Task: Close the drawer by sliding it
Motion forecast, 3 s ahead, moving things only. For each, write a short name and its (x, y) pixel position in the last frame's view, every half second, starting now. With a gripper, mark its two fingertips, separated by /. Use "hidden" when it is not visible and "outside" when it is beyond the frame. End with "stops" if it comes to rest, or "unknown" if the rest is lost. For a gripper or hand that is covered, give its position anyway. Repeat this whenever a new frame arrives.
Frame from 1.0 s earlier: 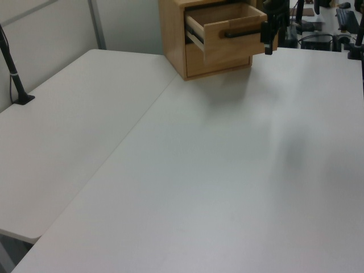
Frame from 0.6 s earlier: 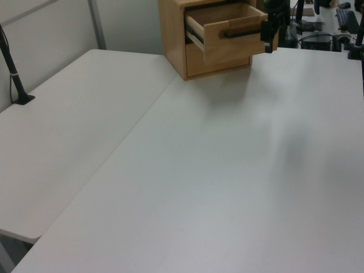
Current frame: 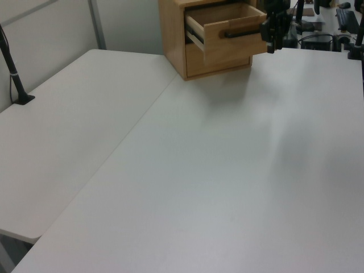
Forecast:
wooden drawer with black handle: (232, 31) (232, 31) (231, 31) (224, 26) (218, 21) (215, 19) (215, 19)
gripper: (278, 49)/(270, 53) (261, 48)/(261, 48) (247, 44)/(247, 44) (238, 32)/(238, 32) (231, 21)/(231, 21) (228, 19)/(228, 19) (227, 18)/(227, 18)

